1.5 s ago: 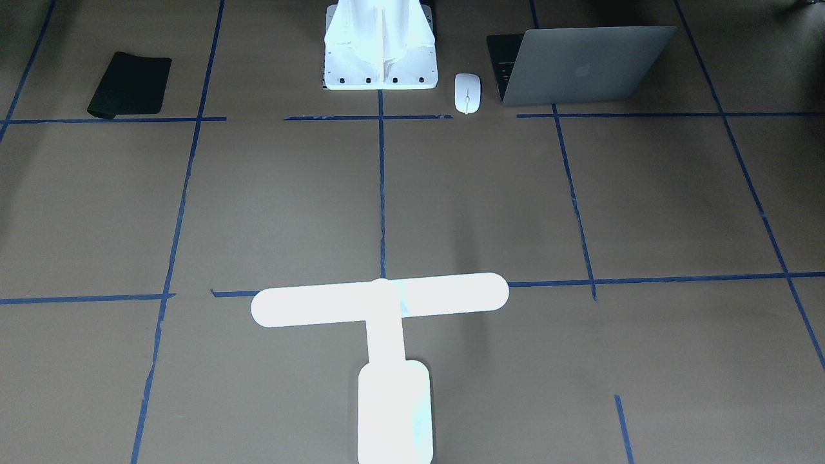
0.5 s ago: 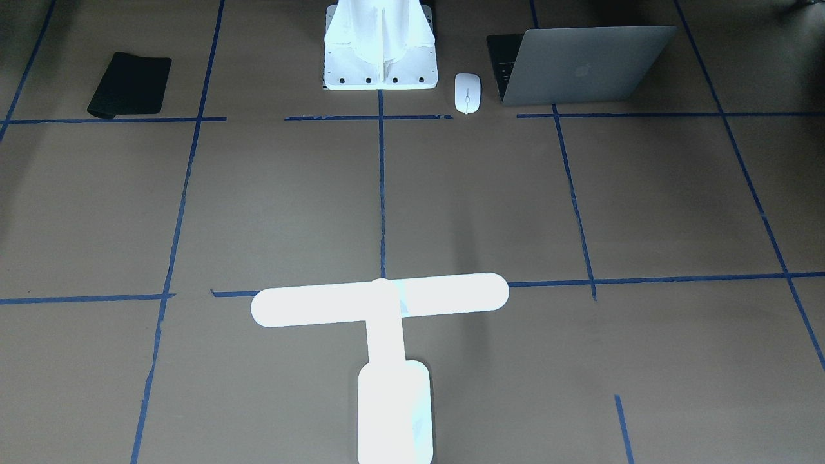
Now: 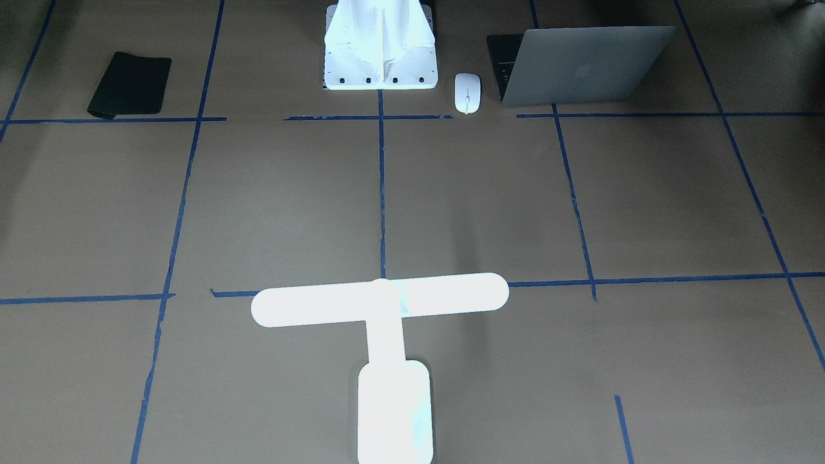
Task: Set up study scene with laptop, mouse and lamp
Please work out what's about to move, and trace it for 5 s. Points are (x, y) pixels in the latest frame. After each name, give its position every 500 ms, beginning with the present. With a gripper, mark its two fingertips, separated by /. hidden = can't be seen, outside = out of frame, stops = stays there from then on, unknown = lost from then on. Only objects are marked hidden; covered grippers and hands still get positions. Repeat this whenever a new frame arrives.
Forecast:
robot's left gripper: outside outside outside outside/(814, 66) (767, 24)/(732, 45) (703, 5)/(679, 36) (640, 15)/(627, 50) (599, 15)/(594, 51) stops

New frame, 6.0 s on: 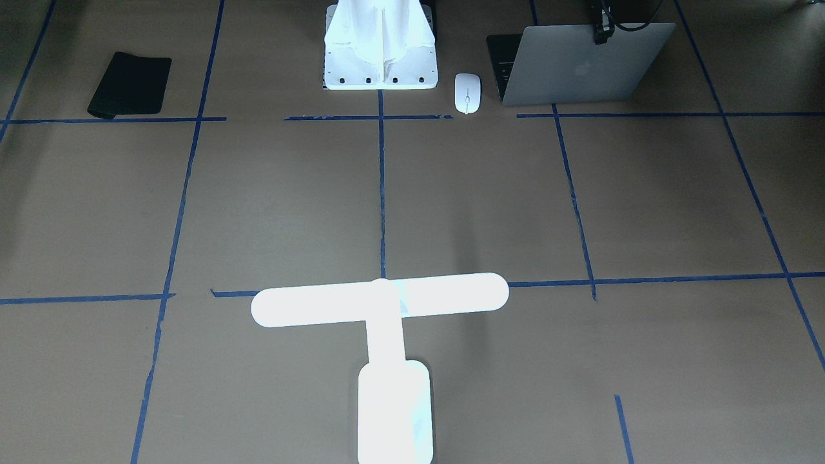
silver laptop: (577, 64) (592, 79) (606, 94) (610, 116) (583, 157) (540, 188) (482, 208) (442, 223) (425, 230) (419, 233) (414, 236)
robot's left gripper: (599, 36)/(600, 47) (615, 48)/(616, 50) (640, 62)/(641, 64) (643, 94)/(644, 96) (622, 136)/(624, 138) (566, 173)/(567, 175) (497, 191)/(498, 194) (452, 206)/(453, 209) (440, 220)/(440, 222) (435, 231)/(436, 234) (429, 237)/(429, 240)

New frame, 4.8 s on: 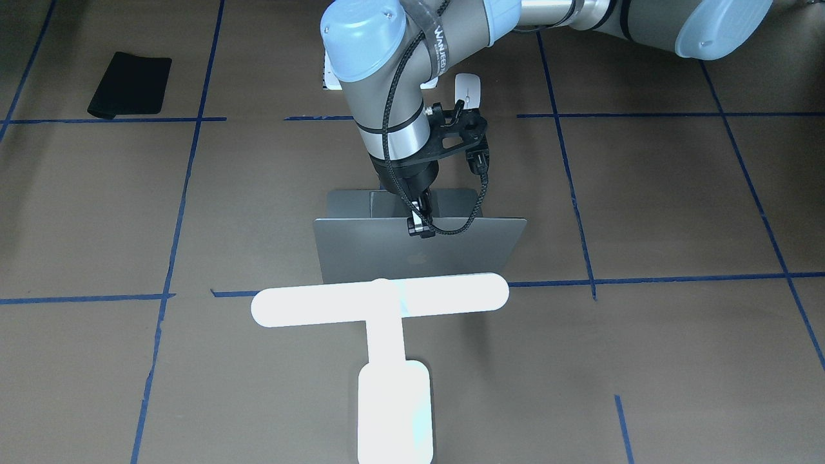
robot's left gripper: (430, 235)/(430, 238) (426, 239)/(426, 244) (422, 220)/(426, 260) (430, 200)/(431, 247) (461, 153)/(458, 198) (489, 103)/(473, 141) (511, 69)/(477, 97) (493, 74)/(453, 87) (486, 76)/(446, 84) (484, 75)/(443, 80) (482, 74)/(440, 78)
robot's right gripper: outside outside outside outside outside outside (62, 174)/(16, 167) (108, 169)/(64, 161) (110, 142)/(69, 134) (122, 123)/(81, 114) (130, 109)/(91, 99)

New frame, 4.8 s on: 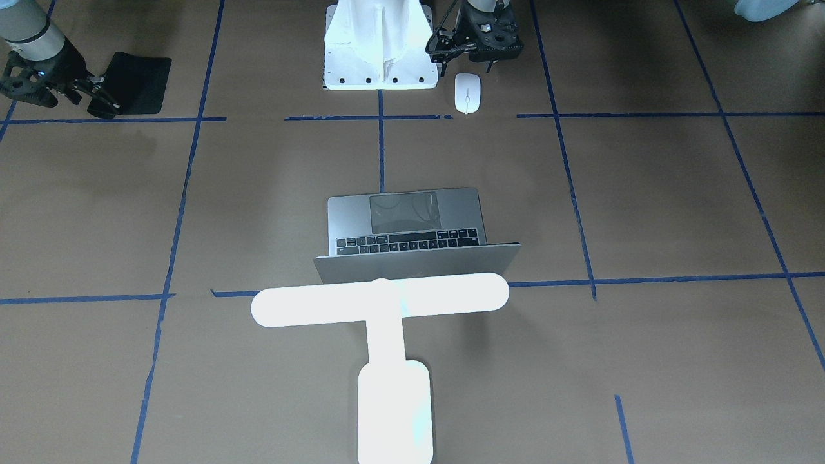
black mouse pad: (130, 85) (130, 85) (130, 85) (130, 85) (130, 85) (129, 85) (127, 85) (136, 90) (145, 96) (164, 107) (188, 130)
robot's right gripper: (120, 111)/(80, 101) (145, 106)/(107, 95) (128, 98)/(90, 87) (125, 94)/(86, 84) (125, 90)/(86, 80) (121, 89)/(87, 80) (110, 89)/(96, 85) (102, 88)/(101, 88) (112, 93)/(111, 93) (145, 107)/(144, 107) (163, 124)/(163, 124)

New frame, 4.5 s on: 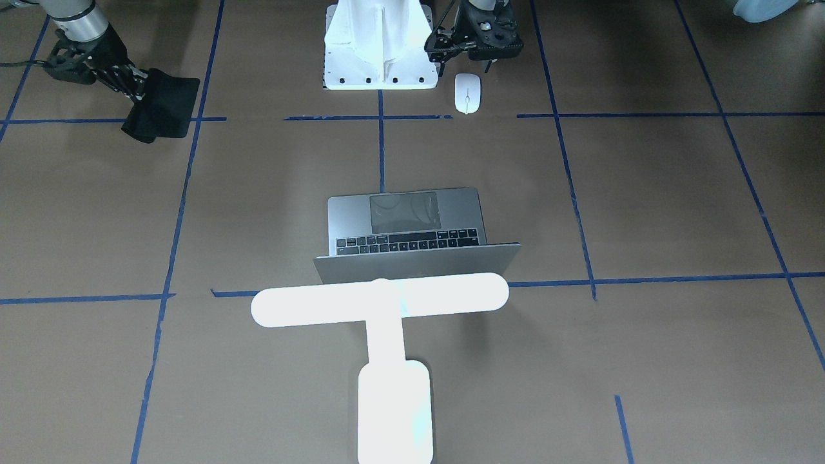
black mouse pad: (162, 106) (187, 128) (211, 151) (236, 181) (263, 216) (277, 234) (278, 237) stops
robot's left gripper: (481, 75)/(440, 79) (482, 76)/(441, 80) (483, 77)/(441, 81) (485, 80)/(444, 85) (487, 82)/(445, 87) (488, 82)/(446, 87) (488, 83)/(446, 88) (489, 84)/(447, 89) (492, 88)/(450, 92) (500, 89)/(460, 90) (494, 82)/(456, 84)
robot's right gripper: (143, 106)/(143, 106) (163, 123)/(162, 123) (184, 144)/(183, 144) (223, 178)/(223, 178) (251, 215)/(250, 215) (262, 237)/(261, 237) (261, 234)/(258, 234) (265, 234)/(234, 237) (232, 238)/(185, 237) (172, 223)/(116, 222) (99, 201)/(37, 204)

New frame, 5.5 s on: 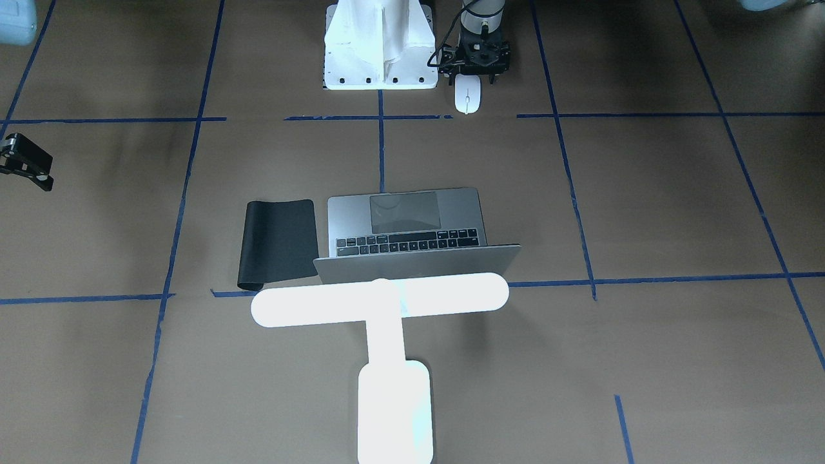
white computer mouse: (467, 93) (467, 93) (467, 93) (466, 99) (465, 105) (421, 124) (371, 146) (331, 170) (301, 198) (283, 223) (282, 236)
robot's left gripper: (487, 87)/(450, 88) (485, 91)/(448, 92) (483, 95)/(448, 96) (473, 98)/(449, 99) (476, 107)/(450, 108) (448, 118)/(420, 119) (394, 142)/(363, 143) (334, 177)/(303, 177) (307, 203)/(275, 204) (298, 224)/(266, 224) (300, 238)/(269, 238)
robot's right gripper: (49, 185)/outside (45, 185)/outside (44, 185)/outside (44, 185)/outside (34, 183)/outside outside outside outside outside stops

